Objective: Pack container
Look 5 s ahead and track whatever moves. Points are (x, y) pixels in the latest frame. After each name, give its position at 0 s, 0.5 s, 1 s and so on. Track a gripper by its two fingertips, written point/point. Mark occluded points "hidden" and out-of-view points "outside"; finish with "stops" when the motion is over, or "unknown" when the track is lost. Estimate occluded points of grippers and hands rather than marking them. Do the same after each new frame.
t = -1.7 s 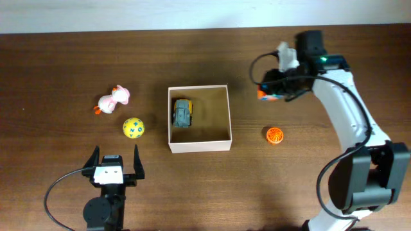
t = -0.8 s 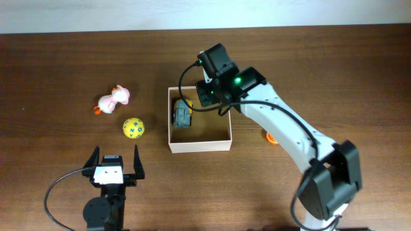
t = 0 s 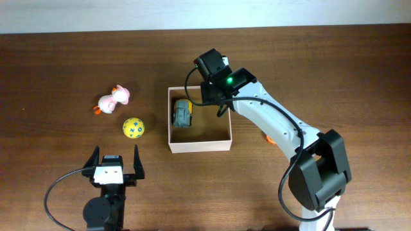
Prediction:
robot's right gripper: (209, 93)/(223, 92) (210, 97)/(224, 96) (208, 98)/(227, 97) (208, 97)/(227, 95) (204, 89)/(206, 89) (195, 99)/(195, 99) (195, 104)/(195, 104) (200, 103)/(200, 103) (205, 104)/(205, 104) (208, 103)/(208, 103) (205, 98)/(205, 98)

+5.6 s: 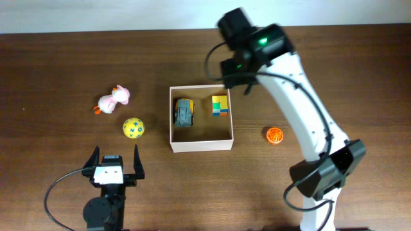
round orange toy: (275, 135) (275, 135) (275, 135) (275, 135) (275, 135) (275, 135) (275, 135) (275, 135) (275, 130) (275, 116) hidden
robot's right gripper: (234, 79)/(264, 74) (255, 100)/(283, 98) (261, 127)/(291, 130) (257, 138)/(285, 141) (262, 135)/(282, 137) (264, 138)/(280, 140) (266, 135)/(280, 137) (268, 134)/(278, 135) (269, 133)/(279, 134) (262, 108)/(273, 108) (229, 101)/(240, 99)

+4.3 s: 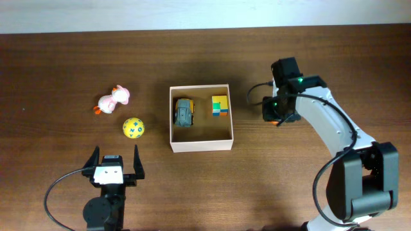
round orange toy: (275, 116) hidden hidden hidden hidden hidden hidden hidden hidden (204, 115) (204, 115)
robot's right gripper: (267, 116)/(278, 116) (245, 98)/(255, 97) (212, 103)/(223, 99) (199, 108)/(209, 104) (195, 106)/(205, 102) (195, 109)/(204, 105) (195, 109)/(205, 105) (193, 110)/(207, 105) (192, 108)/(208, 102) (206, 83)/(230, 75) (284, 65)/(319, 69)

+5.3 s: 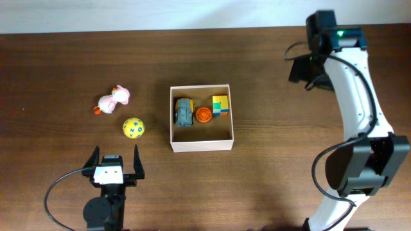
robot's left gripper: (100, 147)/(135, 146) (99, 147)/(134, 146) (106, 145)/(140, 147) (96, 118)/(135, 123) (108, 100)/(143, 106) (105, 108)/(138, 109) (116, 119)/(142, 115) (98, 78)/(130, 82) (87, 84)/(116, 94) (95, 90)/(120, 103) (101, 95)/(125, 108)
robot's right gripper: (299, 80)/(331, 88) (291, 93)/(322, 100) stops

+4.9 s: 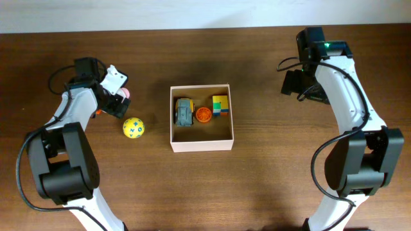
pink and white toy duck: (113, 101) (114, 102) (116, 104) (115, 104) (110, 76) (158, 85) (195, 113) (198, 125) (199, 134) (197, 137) (195, 139)
robot's left gripper: (101, 96)/(125, 109) (108, 101)/(118, 106) (116, 110)/(116, 110) (114, 107)/(115, 107) (110, 77)/(111, 77) (161, 86)/(162, 86) (196, 109)/(196, 109) (201, 121)/(201, 122) (199, 134)/(199, 135) (195, 133)/(199, 142) (196, 126)/(200, 136)

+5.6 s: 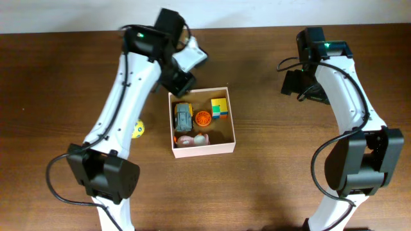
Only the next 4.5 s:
yellow ball with blue marks: (134, 128) (134, 128) (134, 128) (131, 128) (129, 128) (128, 129) (128, 130) (129, 121) (138, 105) (165, 90)
robot's left gripper: (178, 81)/(189, 89) (121, 93)/(135, 93) (128, 124)/(152, 123) (124, 129)/(147, 128) (121, 129)/(144, 129) (120, 130)/(141, 130) (125, 132)/(136, 132) (128, 126)/(139, 126) (129, 101)/(140, 101) (171, 87)/(181, 93)

